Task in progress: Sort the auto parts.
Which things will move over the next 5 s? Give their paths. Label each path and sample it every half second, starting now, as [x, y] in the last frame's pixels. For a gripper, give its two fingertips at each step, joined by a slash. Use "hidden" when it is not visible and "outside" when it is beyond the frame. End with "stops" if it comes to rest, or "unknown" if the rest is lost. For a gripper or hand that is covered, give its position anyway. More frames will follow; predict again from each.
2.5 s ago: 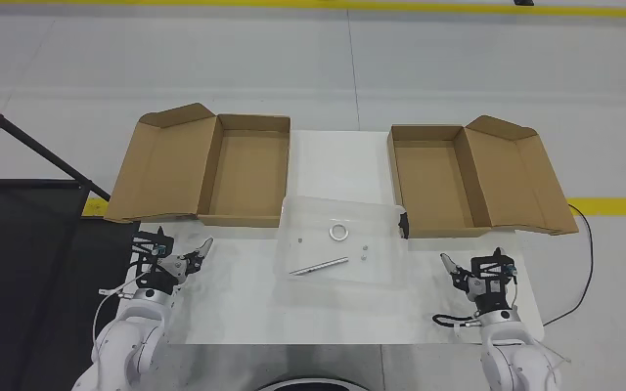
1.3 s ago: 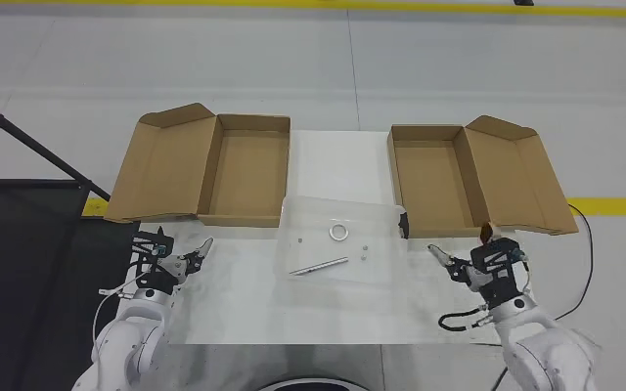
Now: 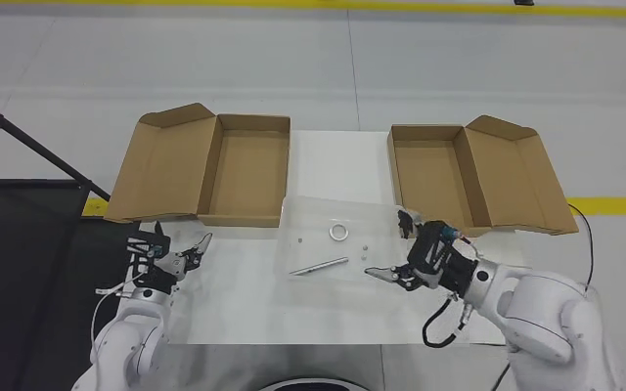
small silver nut: [365, 247] [365, 247] hidden hidden [365, 247] [365, 247] [365, 247] [363, 234] hidden [365, 179] [389, 152]
robot's right gripper: [365, 273]/[402, 209] [358, 270]/[393, 207] [339, 258]/[372, 204] [348, 255]/[369, 223] [356, 250]/[368, 233] [357, 251]/[370, 234] [358, 250]/[365, 239] [361, 231]/[361, 230] [360, 193]/[361, 192] [361, 184]/[362, 183] [391, 144]/[392, 144]

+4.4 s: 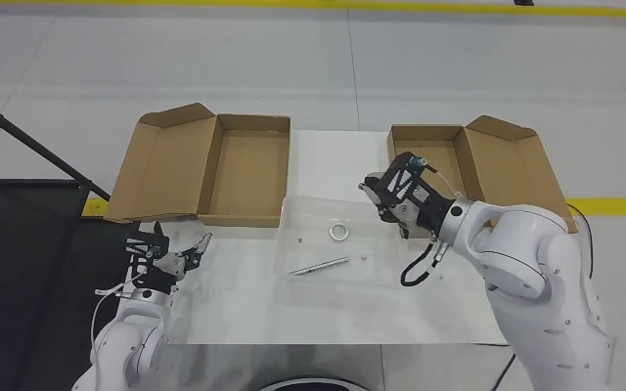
small silver nut: [360, 186] [384, 152] [405, 152] [418, 152] hidden hidden hidden hidden hidden hidden hidden
robot's right gripper: [361, 184]/[362, 183] [386, 151]/[386, 150] [399, 140]/[399, 140] [419, 152]/[420, 152] [428, 162]/[428, 162] [429, 173]/[429, 172] [428, 176]/[428, 176] [426, 177]/[433, 174] [423, 171]/[441, 164] [403, 151]/[437, 134] [382, 188]/[418, 147]

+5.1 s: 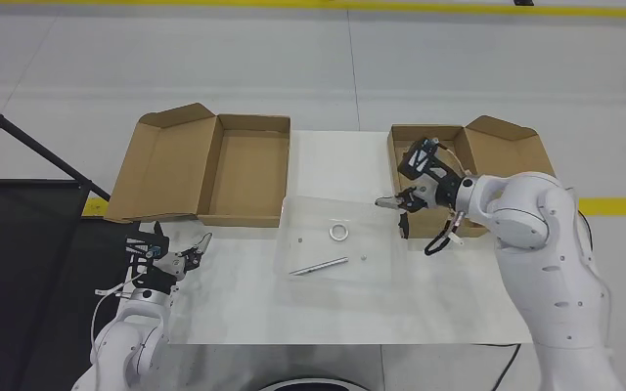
small silver nut: [364, 258] [364, 258] [364, 258] hidden [364, 258] [363, 258] [361, 241] [369, 183] [402, 160] [417, 172] [424, 184]
robot's right gripper: [375, 203]/[407, 155] [373, 207]/[404, 157] [346, 253]/[359, 191] [356, 259]/[359, 239] [364, 266]/[367, 246] [360, 263]/[363, 247] [356, 242]/[356, 242] [369, 176]/[369, 176] [405, 158]/[405, 157] [415, 167]/[416, 167] [427, 187]/[427, 187]

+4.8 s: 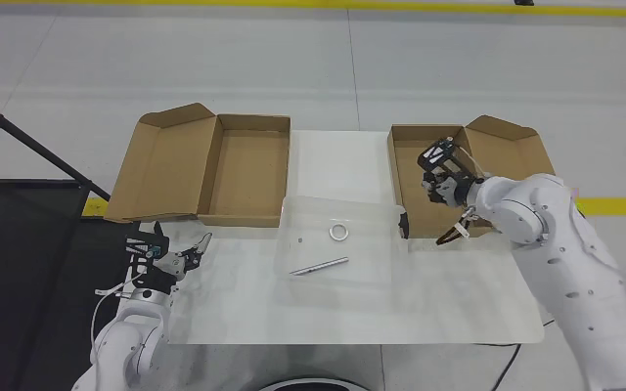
small silver nut: [424, 184] hidden hidden hidden [437, 195] stops
robot's left gripper: [151, 223]/[213, 236] [151, 223]/[213, 236] [151, 223]/[213, 236] [151, 223]/[213, 236] [151, 223]/[213, 236] [160, 219]/[221, 235] [202, 189]/[257, 233] [236, 186]/[279, 242] [262, 185]/[295, 247] [291, 185]/[309, 251] [306, 204]/[320, 268]
robot's right gripper: [422, 181]/[422, 180] [429, 192]/[429, 192] [432, 196]/[433, 196] [427, 197]/[441, 190] [413, 184]/[456, 160] [400, 200]/[436, 144] [406, 229]/[433, 155] [407, 233]/[435, 161] [406, 238]/[433, 162] [413, 251]/[438, 173] [413, 251]/[438, 173]

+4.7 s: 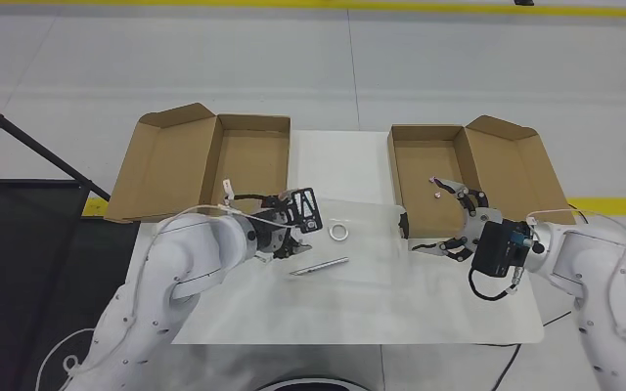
robot's left gripper: [292, 186]/[310, 252] [312, 204]/[330, 265] [315, 203]/[342, 256] [311, 208]/[348, 249] [309, 211]/[346, 244] [306, 207]/[350, 236] [311, 210]/[344, 230] [316, 214]/[345, 231] [319, 219]/[341, 232] [318, 232]/[336, 243] [322, 240]/[326, 242]

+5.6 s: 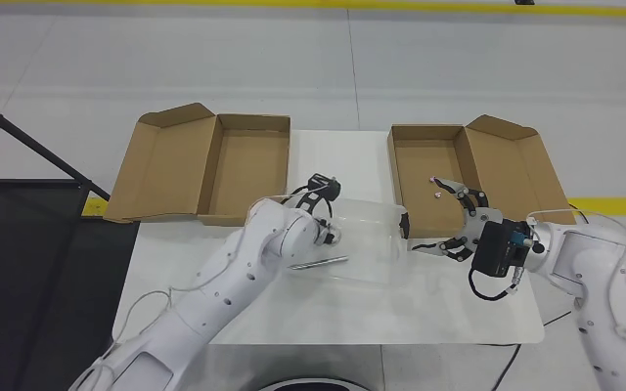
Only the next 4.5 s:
silver metal ring: [332, 236] [323, 218] [339, 218] [332, 195] [296, 176] [268, 161] [248, 147] [241, 147] hidden [242, 159]
robot's left gripper: [324, 230]/[325, 231] [316, 213]/[317, 213] [335, 210]/[336, 210] [329, 182]/[330, 183] [295, 169]/[296, 169] [272, 163]/[273, 163] [234, 144]/[236, 143] [233, 146]/[234, 146] [236, 159]/[238, 159] [227, 151]/[251, 141]

